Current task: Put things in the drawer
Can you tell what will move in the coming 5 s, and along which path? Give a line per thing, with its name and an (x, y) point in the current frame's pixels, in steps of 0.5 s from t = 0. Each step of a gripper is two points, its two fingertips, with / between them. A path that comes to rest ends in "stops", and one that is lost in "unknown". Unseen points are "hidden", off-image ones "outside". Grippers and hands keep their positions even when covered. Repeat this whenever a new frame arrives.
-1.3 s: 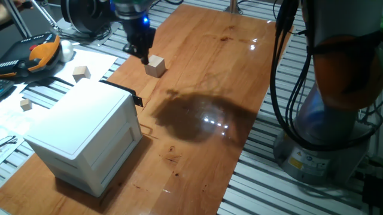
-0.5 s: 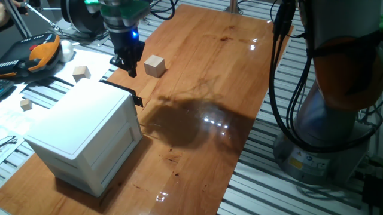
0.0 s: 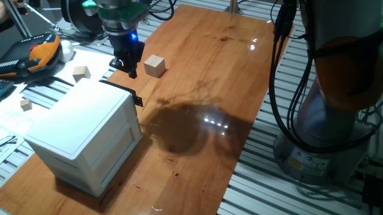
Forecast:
gripper: (132, 74)/(132, 74) (132, 74)/(132, 74) (132, 74)/(132, 74) (131, 76)/(131, 76) (128, 78)/(128, 78) (121, 79)/(121, 79) (117, 78)/(117, 78) (116, 79)/(116, 79) (115, 80)/(117, 78) stops

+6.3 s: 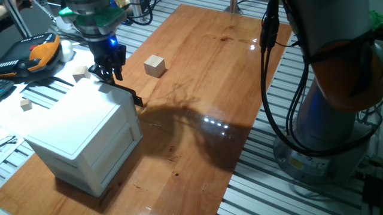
white drawer with black handle: (87, 125) (87, 125) (87, 125) (87, 125) (88, 124) (90, 122) (92, 120) (93, 119) (95, 117) (96, 116) (98, 114)
gripper: (112, 83)/(118, 77) (116, 83)/(118, 81) (117, 84)/(118, 82) (117, 84)/(119, 83) (118, 84)/(119, 83) (119, 81)/(120, 80) (122, 81)/(123, 80) (122, 79)/(123, 78) (124, 77)/(125, 76) (126, 76)/(127, 75) (127, 74)/(128, 73)

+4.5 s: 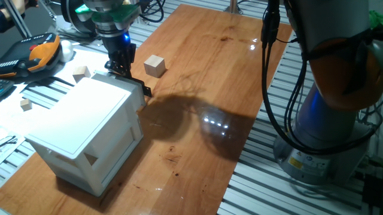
white drawer with black handle: (96, 116) (98, 114) (98, 114) (99, 113) (100, 113) (101, 112) (102, 111) (104, 110) (106, 109) stops
gripper: (126, 76)/(127, 75) (127, 74)/(128, 73) (127, 75)/(128, 74) (128, 74)/(129, 73) (128, 74)/(129, 72) (129, 73)/(130, 71) (130, 72)/(131, 71) (133, 71)/(133, 70) stops

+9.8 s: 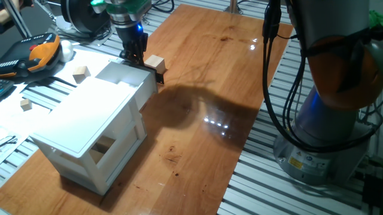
white drawer with black handle: (110, 103) (112, 101) (114, 99) (115, 98) stops
gripper: (139, 65)/(140, 64) (141, 62)/(142, 61) (143, 61)/(144, 60) (144, 60)/(145, 59) (145, 60)/(146, 59) (145, 60)/(146, 59) (145, 60)/(147, 58) (145, 60)/(149, 55) (147, 55)/(152, 50) (150, 53)/(156, 47) (150, 54)/(163, 42)

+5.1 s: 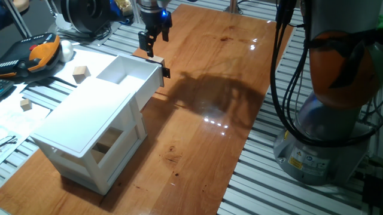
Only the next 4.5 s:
gripper: (150, 54)/(164, 40) (152, 55)/(166, 40) (154, 54)/(164, 44) (157, 53)/(162, 48) (159, 50)/(159, 50) stops

